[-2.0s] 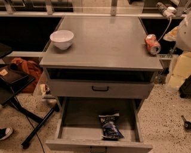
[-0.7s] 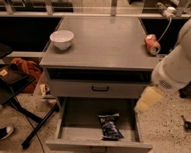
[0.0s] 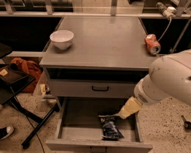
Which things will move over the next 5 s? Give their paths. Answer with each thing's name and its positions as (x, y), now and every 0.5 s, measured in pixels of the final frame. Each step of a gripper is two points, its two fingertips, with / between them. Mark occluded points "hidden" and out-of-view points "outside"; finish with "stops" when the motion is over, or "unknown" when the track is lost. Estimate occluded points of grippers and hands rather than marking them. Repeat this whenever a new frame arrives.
robot gripper with yellow fingers: (115, 116)/(144, 85) (115, 116)/(143, 86) (112, 118)/(140, 93) (107, 122)/(136, 102) (101, 125)/(131, 112) (100, 124)/(129, 113) (97, 123)/(124, 118) (96, 122)/(123, 121) (94, 123)/(121, 126) (99, 125)/(119, 127) (104, 125)/(113, 125)

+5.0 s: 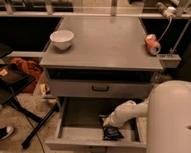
blue chip bag: (111, 127) (112, 125) (111, 124) (110, 120) (111, 114) (110, 108) (109, 100) (106, 82) (101, 62) (96, 43) (93, 32)
robot gripper with yellow fingers: (104, 125)/(113, 125) (105, 123)/(112, 121) (103, 120)/(110, 119) (102, 116)/(108, 115) (102, 111)/(107, 110) (101, 105)/(106, 105) (99, 97)/(104, 98) (96, 78)/(101, 79) (91, 58)/(96, 59) (85, 39)/(90, 42) (82, 27)/(88, 30)

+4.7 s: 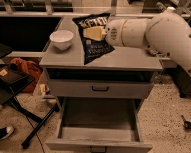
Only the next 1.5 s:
blue chip bag: (94, 37) (92, 29) (94, 31) (97, 36)
robot gripper with yellow fingers: (83, 33)/(89, 36) (81, 24)/(87, 27) (83, 25)/(88, 27) (84, 29)/(90, 30)

